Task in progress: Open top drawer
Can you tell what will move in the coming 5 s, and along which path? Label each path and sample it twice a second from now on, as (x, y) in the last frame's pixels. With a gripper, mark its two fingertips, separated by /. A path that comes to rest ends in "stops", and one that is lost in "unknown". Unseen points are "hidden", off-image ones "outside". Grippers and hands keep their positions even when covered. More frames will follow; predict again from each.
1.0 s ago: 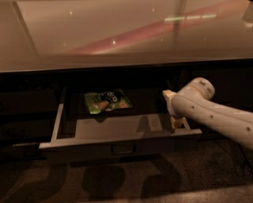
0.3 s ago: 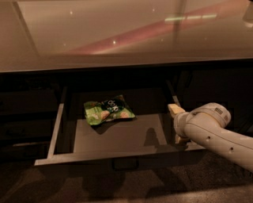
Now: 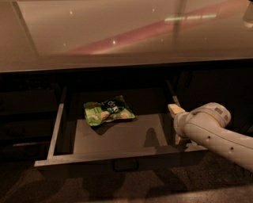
gray drawer with black handle: (120, 121) (120, 125) (121, 127) (121, 127) (121, 128) (121, 128) (121, 132) (122, 139) (122, 145) stops
green chip bag: (108, 111) (108, 116) (108, 117) (108, 117) (108, 117) (108, 118) (108, 122) (109, 127) (109, 133) stops
robot gripper: (169, 105)/(177, 145) (171, 107)/(179, 150) (173, 107)/(177, 150) (176, 104)/(175, 147) (178, 102)/(172, 144) (177, 104)/(172, 147) (176, 111)/(174, 155) (177, 119)/(176, 165) (178, 127)/(177, 174) (168, 115)/(168, 166) (160, 104)/(160, 161)

